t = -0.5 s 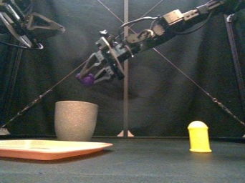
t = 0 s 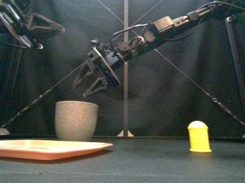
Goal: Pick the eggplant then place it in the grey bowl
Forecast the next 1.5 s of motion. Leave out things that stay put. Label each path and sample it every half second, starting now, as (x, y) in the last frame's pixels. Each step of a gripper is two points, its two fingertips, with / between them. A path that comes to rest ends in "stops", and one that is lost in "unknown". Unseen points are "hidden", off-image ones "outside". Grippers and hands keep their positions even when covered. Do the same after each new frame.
right gripper: (74, 89)/(84, 96) (98, 49)/(104, 61) (143, 16)/(141, 33) (177, 5)/(169, 23)

